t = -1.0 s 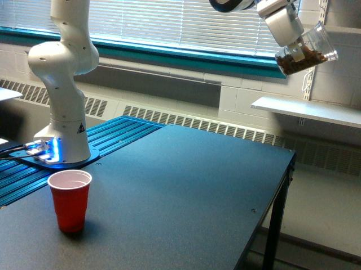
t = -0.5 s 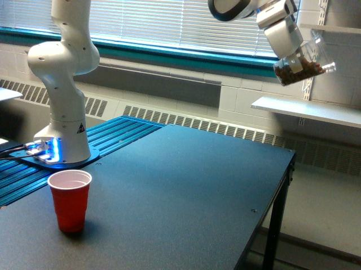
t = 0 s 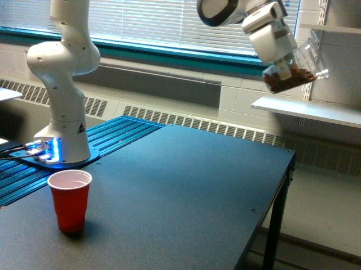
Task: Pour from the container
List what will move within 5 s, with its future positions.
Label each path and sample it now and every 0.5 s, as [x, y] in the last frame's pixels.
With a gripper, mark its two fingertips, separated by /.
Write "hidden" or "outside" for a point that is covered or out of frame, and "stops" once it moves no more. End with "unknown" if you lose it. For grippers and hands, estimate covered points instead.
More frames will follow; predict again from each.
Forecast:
clear plastic cup: [294, 69] [258, 76] [219, 78] [171, 89] [127, 102] [92, 113] [64, 123] [53, 130] [55, 138] [59, 144] [60, 148]
pile of almonds: [288, 80] [250, 87] [211, 89] [164, 100] [122, 112] [89, 123] [60, 130] [49, 136] [50, 143] [56, 149] [57, 153]
gripper: [288, 73]/[289, 72] [252, 80]/[253, 80] [212, 81]/[214, 81] [162, 95]/[165, 95] [118, 108]/[122, 107] [84, 118]/[88, 118] [58, 126]/[62, 126] [46, 132]/[50, 132] [46, 137]/[50, 137] [52, 143]/[56, 143] [53, 146]/[56, 146]

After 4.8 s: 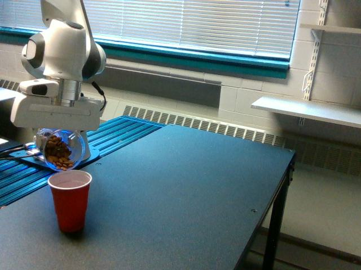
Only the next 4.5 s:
pile of almonds: [58, 152] [56, 154] [56, 157] [58, 159] [57, 159] [58, 160] [60, 161] [61, 165] hidden hidden
gripper: [53, 145]/[56, 145] [51, 147]/[54, 147] [50, 147]/[53, 148] [50, 147]/[53, 148] [48, 146]/[51, 147] [50, 144]/[53, 145] [48, 143]/[51, 143] [46, 142]/[49, 143] [49, 142]/[51, 142] [51, 142]/[53, 143]

